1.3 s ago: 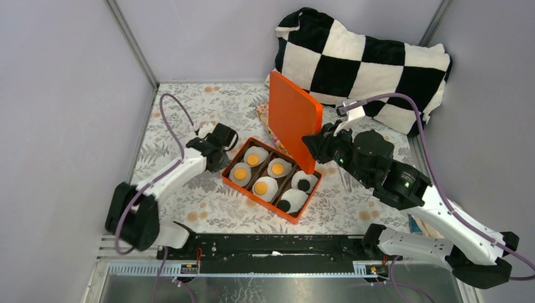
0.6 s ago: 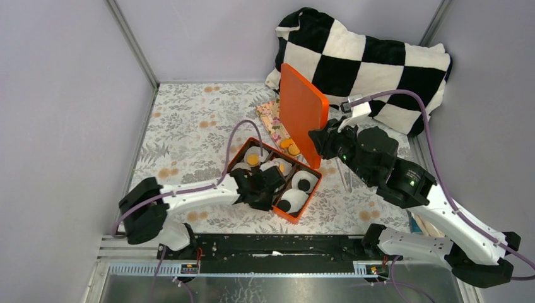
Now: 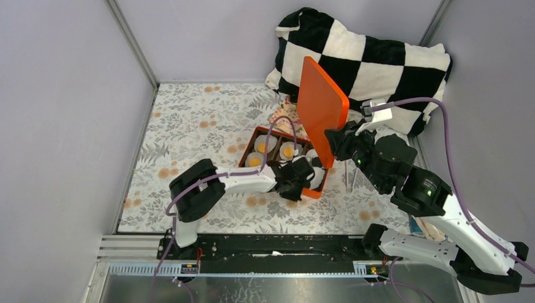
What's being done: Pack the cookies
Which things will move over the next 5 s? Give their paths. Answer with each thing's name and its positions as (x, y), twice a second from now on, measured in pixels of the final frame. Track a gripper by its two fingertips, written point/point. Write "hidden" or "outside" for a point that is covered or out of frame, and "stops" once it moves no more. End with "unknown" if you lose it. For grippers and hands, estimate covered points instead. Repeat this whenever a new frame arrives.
orange box lid: (322, 110) (329, 115) (323, 117) (316, 119) (309, 121) (280, 125) (267, 133) (266, 142) (266, 151) (263, 155) (263, 155)
orange box of cookies: (286, 162) (290, 149) (288, 151) (274, 157) (264, 161) stops
robot's left gripper: (295, 199)/(295, 199) (290, 177)/(290, 177) (262, 139)/(262, 139) (238, 157)/(238, 157) (225, 163)/(225, 163) (229, 110)/(230, 110) (227, 114)/(227, 114) (229, 128)/(229, 128) (230, 132)/(230, 132) (231, 137)/(231, 137) (232, 141)/(232, 141)
robot's right gripper: (326, 129)/(330, 128) (331, 132)/(335, 132) (324, 133)/(327, 132) (317, 132)/(321, 131) (311, 132)/(314, 131) (292, 124)/(294, 124) (289, 133)/(290, 134) (287, 144)/(287, 145) (297, 153)/(298, 154) stops

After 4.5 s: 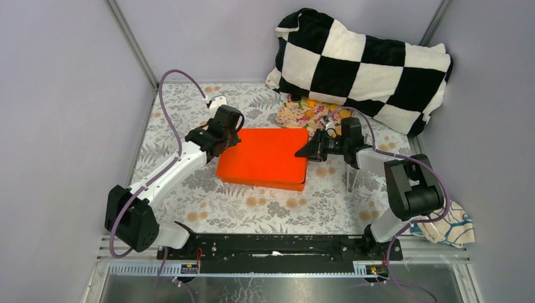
orange box lid: (263, 155) (263, 155) (267, 153) (274, 153) (279, 153) (279, 153) (279, 153) (273, 152) (272, 151) (278, 153) (279, 154)
orange box of cookies: (263, 161) (263, 161) (268, 159) (278, 159) (283, 159) (283, 159) (283, 159) (275, 157) (272, 156) (278, 157) (279, 158)
robot's left gripper: (231, 137)/(231, 137) (232, 140)/(232, 140) (236, 147)/(236, 147) (244, 158)/(244, 158) (253, 155)/(253, 155) (236, 132)/(236, 132) (219, 151)/(219, 151) (232, 148)/(232, 148) (228, 153)/(228, 153) (234, 159)/(234, 159) (236, 161)/(236, 161)
robot's right gripper: (296, 155)/(297, 156) (296, 155)/(297, 156) (301, 155)/(302, 156) (306, 152)/(315, 159) (319, 151)/(332, 160) (333, 161)/(333, 161) (328, 163)/(328, 163) (316, 157)/(316, 157) (314, 152)/(314, 152) (328, 132)/(328, 132) (323, 161)/(323, 161)

